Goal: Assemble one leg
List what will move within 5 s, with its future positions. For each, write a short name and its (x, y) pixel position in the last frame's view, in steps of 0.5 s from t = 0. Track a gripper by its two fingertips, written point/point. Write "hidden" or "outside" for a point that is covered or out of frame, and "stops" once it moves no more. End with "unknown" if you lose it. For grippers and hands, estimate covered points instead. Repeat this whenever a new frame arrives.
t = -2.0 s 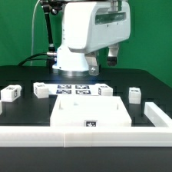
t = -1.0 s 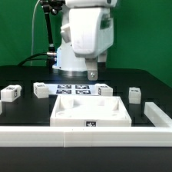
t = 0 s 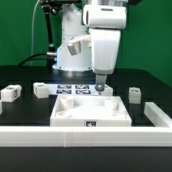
white square tabletop: (90, 112) (90, 112) (90, 112) (90, 111) (89, 110) (88, 109) (90, 110) (109, 115) (117, 116) stops
gripper: (99, 90)/(97, 82) (95, 95)/(94, 87) (94, 100)/(93, 91) (92, 107)/(92, 98) (92, 104)/(92, 100) (92, 103)/(92, 102) (94, 103)/(94, 102) (112, 108)/(112, 107) (115, 110)/(114, 108) (116, 114)/(112, 104) (116, 114)/(112, 104)

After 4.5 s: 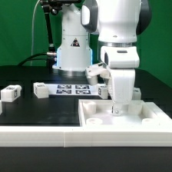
gripper: (116, 114)/(112, 104) (116, 114)/(112, 104) (121, 97)/(119, 89) (117, 97)/(122, 90) (112, 96)/(132, 92) (114, 96)/(138, 94) (125, 94)/(150, 94) (123, 95)/(148, 94) (123, 93)/(147, 93) (124, 93)/(149, 93) (122, 94)/(145, 96)

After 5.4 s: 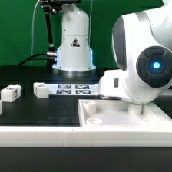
white table leg with tags: hidden hidden hidden hidden (138, 76) (134, 71) (132, 69) (122, 75) (119, 79) (130, 85) (137, 90)
gripper: (122, 96)/(145, 97) (128, 97)/(138, 97) (128, 97)/(138, 97) (129, 80)/(140, 80) (133, 76)/(144, 76) (128, 79)/(140, 78) (126, 68)/(139, 67) (118, 73)/(130, 71) (112, 74)/(125, 73) (125, 82)/(138, 81) (131, 85)/(145, 84)

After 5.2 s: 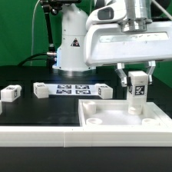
white table leg with tags: (137, 91) (152, 90) (153, 99) (153, 105) stops
gripper: (131, 85)/(145, 84) (144, 84)/(159, 82) (146, 92)/(160, 91) (146, 99)/(160, 98) (147, 99)/(161, 98) (139, 100)/(169, 97) (138, 100)/(169, 97) (140, 101)/(170, 96) (141, 101)/(170, 95) (139, 101)/(169, 95) (147, 99)/(162, 97)

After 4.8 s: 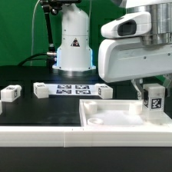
gripper: (147, 99)/(162, 97) (147, 99)/(162, 98) (149, 98)/(162, 100) (151, 97)/(162, 100) (144, 96)/outside (143, 96)/outside (143, 98)/outside (147, 99)/(169, 98) (148, 99)/(164, 98) (145, 99)/(160, 100) (149, 98)/(160, 101)

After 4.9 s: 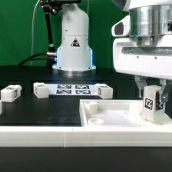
gripper: (148, 99)/(160, 101) (149, 99)/(160, 101) (142, 96)/outside (139, 95)/outside (140, 98)/(170, 97) (147, 98)/(163, 97) (147, 98)/(162, 98) (147, 97)/(162, 99) (151, 97)/(160, 100) (147, 94)/(168, 101) (141, 95)/outside

